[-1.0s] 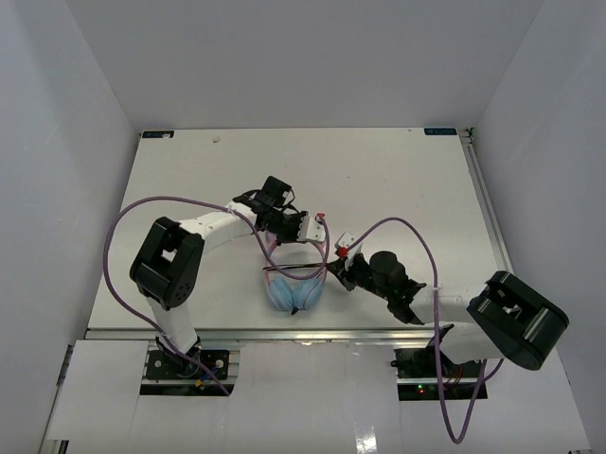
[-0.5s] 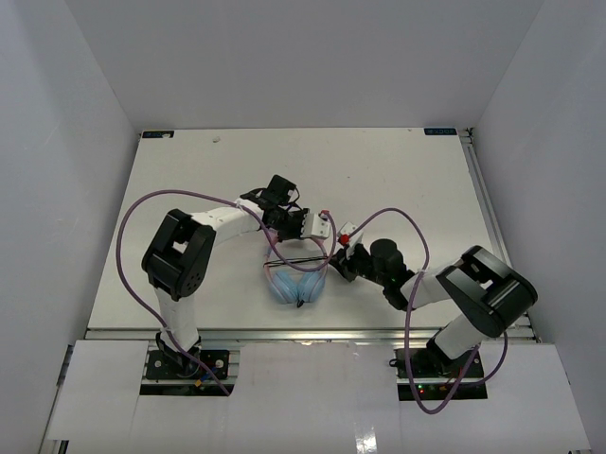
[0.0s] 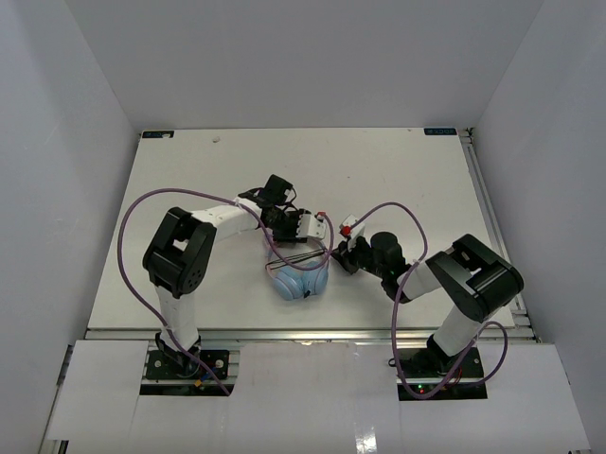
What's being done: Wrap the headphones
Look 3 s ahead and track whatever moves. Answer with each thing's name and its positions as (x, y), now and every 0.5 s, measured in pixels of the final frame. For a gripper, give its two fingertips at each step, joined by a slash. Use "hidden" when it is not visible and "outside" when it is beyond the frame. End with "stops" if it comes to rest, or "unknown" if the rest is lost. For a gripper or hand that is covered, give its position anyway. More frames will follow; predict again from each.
robot's left gripper: (298, 231)/(296, 242) (302, 218)/(297, 245) (300, 217)/(299, 244) (295, 205)/(299, 233) (284, 170)/(303, 192) (288, 172)/(314, 178) (274, 230)/(302, 235)
robot's right gripper: (331, 252)/(333, 250) (329, 247)/(333, 244) (333, 244)/(340, 238) (336, 243)/(344, 237) (346, 226)/(357, 221) (347, 209)/(375, 201) (366, 221)/(395, 215)

